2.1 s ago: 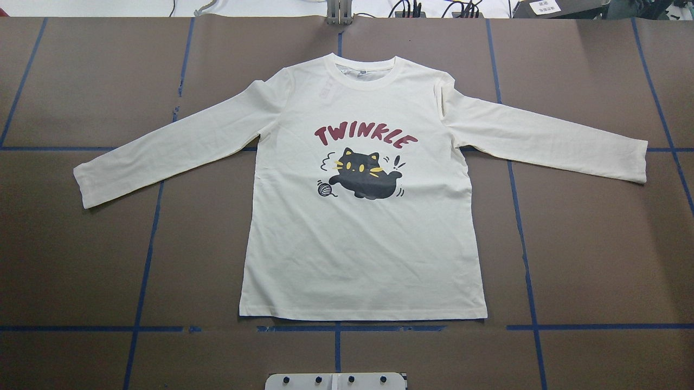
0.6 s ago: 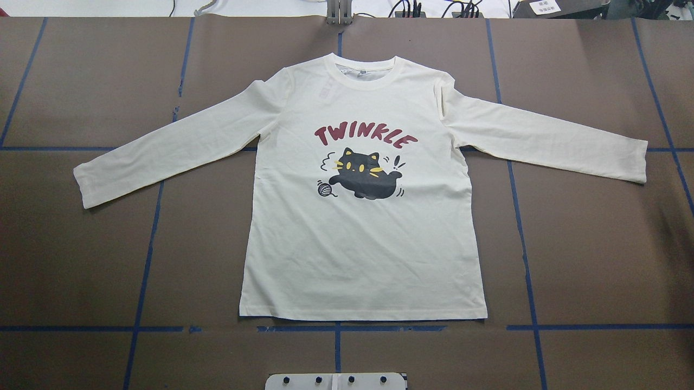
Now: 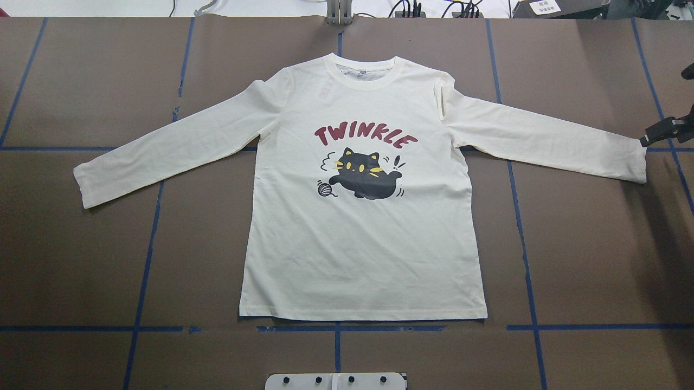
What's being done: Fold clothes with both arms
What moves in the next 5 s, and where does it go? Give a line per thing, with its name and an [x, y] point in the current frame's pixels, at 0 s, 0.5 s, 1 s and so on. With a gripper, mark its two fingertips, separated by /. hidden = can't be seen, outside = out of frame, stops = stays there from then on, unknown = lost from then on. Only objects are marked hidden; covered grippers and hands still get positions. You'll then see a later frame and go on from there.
white long-sleeve shirt: [361, 184] [361, 184] [361, 184] [361, 184] [361, 183] [358, 183] [348, 184] [340, 187] stops
robot's right gripper: [644, 144]/[679, 140] [630, 161]/[664, 157] [624, 166]/[654, 162] [625, 164]/[642, 162] [633, 156]/[634, 155] [610, 133]/[611, 133] [513, 89]/[514, 90] [384, 85]/[386, 85] [324, 136]/[325, 137] [300, 159]/[302, 159] [247, 185]/[267, 185]

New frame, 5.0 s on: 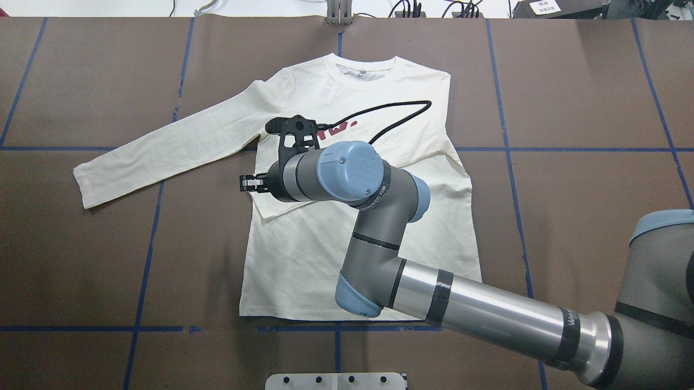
robot's left gripper: outside outside outside/[19, 114] [42, 163]/[81, 151] [58, 186]/[96, 174] [66, 186]/[100, 175] [70, 185]/[99, 177] [74, 185]/[98, 178] [84, 183]/[94, 180] [94, 179]/[95, 179] [142, 146]/[143, 146]
robot's right gripper: [248, 185]/[267, 184] [243, 167]/[286, 167] [353, 124]/[395, 125] [473, 113]/[513, 110] [518, 112]/[557, 110] [521, 114]/[559, 111] [520, 113]/[559, 110] [520, 113]/[559, 110] [520, 113]/[559, 110] [524, 115]/[563, 113] [572, 130]/[613, 129]

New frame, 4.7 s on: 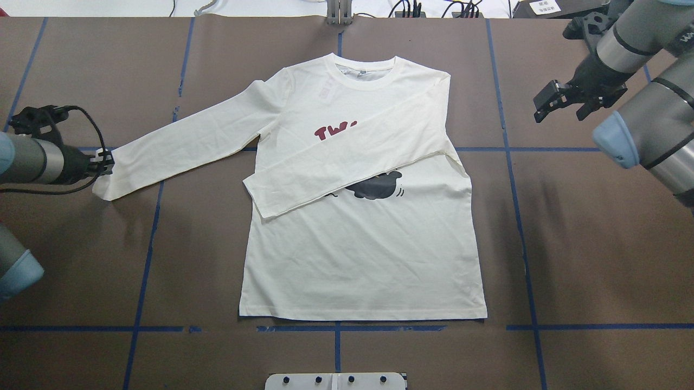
white long-sleeve shirt: [340, 188] [348, 188] [353, 190] [358, 191] stops
robot's left gripper: [107, 170]/[108, 170] [170, 125]/[171, 125] [256, 83]/[257, 82] [366, 94]/[367, 93] [414, 125]/[415, 124] [451, 167]/[452, 167] [455, 190]/[480, 181] [416, 183]/[457, 171] [330, 173]/[373, 168] [234, 190]/[280, 191] [216, 192]/[263, 194]
robot's right gripper: [537, 120]/[576, 118] [600, 138]/[642, 138] [634, 153]/[678, 155] [637, 155]/[681, 158] [637, 155]/[681, 159] [637, 156]/[681, 160] [633, 154]/[676, 158] [610, 152]/[651, 157] [548, 171]/[587, 179] [475, 234]/[516, 243] [453, 290]/[494, 299]

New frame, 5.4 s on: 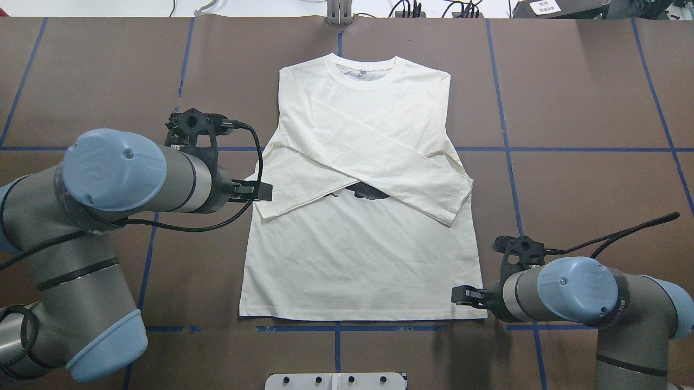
white long-sleeve shirt: [362, 194] [362, 194] [363, 194] [363, 195] [363, 195] [363, 195] [363, 195] [362, 196] [361, 198] [359, 206] [358, 225]
robot's left gripper: [216, 192]/[263, 194] [216, 192]/[262, 194] [216, 192]/[262, 194] [214, 213]/[260, 210] [230, 288]/[271, 277] [229, 306]/[262, 297] [233, 309]/[261, 302] [237, 316]/[261, 310] [249, 315]/[253, 313] [252, 313]/[255, 312] [248, 344]/[250, 343]
robot's right gripper: [459, 300]/[499, 307] [466, 303]/[495, 309] [478, 308]/[479, 309] [474, 307]/[475, 307] [474, 302]/[475, 302] [471, 300]/[472, 300] [470, 298]/[471, 298] [472, 295]/[473, 295] [474, 294]/[475, 294] [479, 291]/[480, 291] [492, 314]/[493, 315]

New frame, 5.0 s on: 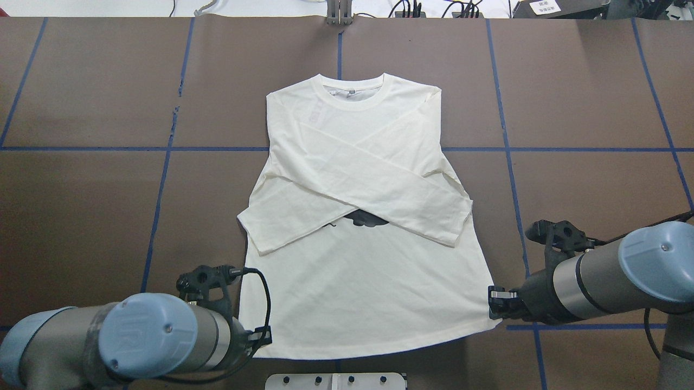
white long-sleeve shirt: [358, 224] [351, 257] [350, 245] [350, 210] [350, 192] [346, 183] stops
robot's left gripper: [248, 341]/[251, 340] outside [237, 346]/[241, 345] [226, 271]/[229, 271] [232, 181]/[234, 181] [227, 147]/[229, 146] [231, 141]/[233, 141] [235, 137]/[238, 136] [225, 134]/[244, 129] [200, 130]/[239, 118] [192, 135]/[234, 123]
robot's right gripper: [491, 313]/[492, 313] [490, 344]/[491, 344] [484, 301]/[485, 301] [485, 216]/[486, 217] [461, 136]/[462, 136] [449, 115]/[450, 115] [438, 107]/[439, 107] [435, 110]/[436, 111] [428, 110]/[441, 117] [426, 120]/[459, 137] [431, 179]/[466, 192]

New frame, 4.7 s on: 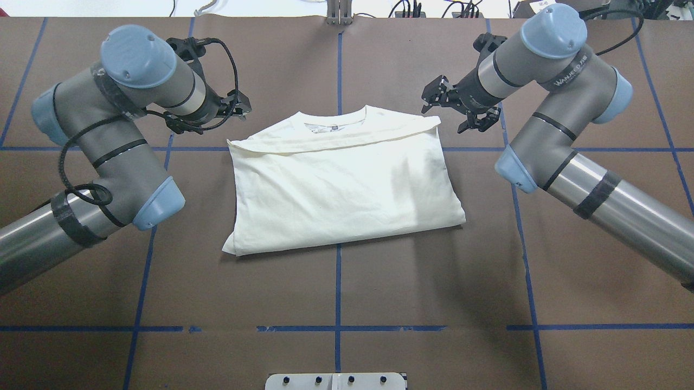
white long-sleeve shirt: [344, 182] [344, 182] [344, 182] [344, 182] [344, 182] [345, 184] [365, 206] [391, 236] [403, 250] stops
robot's left gripper: [194, 132]/[235, 120] [192, 136]/[234, 123] [192, 136]/[234, 124] [194, 138]/[236, 125] [196, 139]/[237, 126] [195, 139]/[237, 126] [197, 138]/[239, 126] [204, 147]/[246, 134] [238, 206]/[278, 190] [264, 256]/[296, 240] [265, 254]/[292, 240]
robot's right gripper: [428, 144]/[462, 160] [433, 192]/[467, 204] [433, 200]/[465, 211] [439, 209]/[470, 219] [445, 214]/[464, 220] [454, 218]/[456, 218] [483, 286]/[485, 287] [475, 365]/[484, 367] [453, 302]/[490, 314] [450, 245]/[491, 264] [444, 239]/[485, 258]

